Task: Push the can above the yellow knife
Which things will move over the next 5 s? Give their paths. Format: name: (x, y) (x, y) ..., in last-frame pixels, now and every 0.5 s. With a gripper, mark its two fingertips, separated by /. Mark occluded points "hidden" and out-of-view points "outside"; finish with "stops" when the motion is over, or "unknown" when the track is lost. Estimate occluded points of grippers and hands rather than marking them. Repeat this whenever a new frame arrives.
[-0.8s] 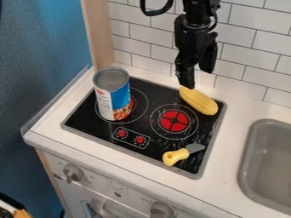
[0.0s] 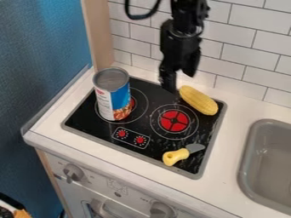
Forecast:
blue and white food can: (113, 94) (113, 94) (113, 94) (113, 94) (115, 94) (118, 95) (134, 99) (154, 104) (173, 109) (191, 115) (203, 119)
black robot gripper: (171, 91)/(190, 76) (135, 84)/(152, 69) (100, 77)/(115, 61) (73, 73)/(87, 58) (82, 83)/(97, 68) (91, 94)/(106, 78) (109, 100)/(125, 83) (129, 104)/(146, 88) (149, 108)/(167, 92) (167, 113)/(186, 96) (178, 114)/(198, 97)

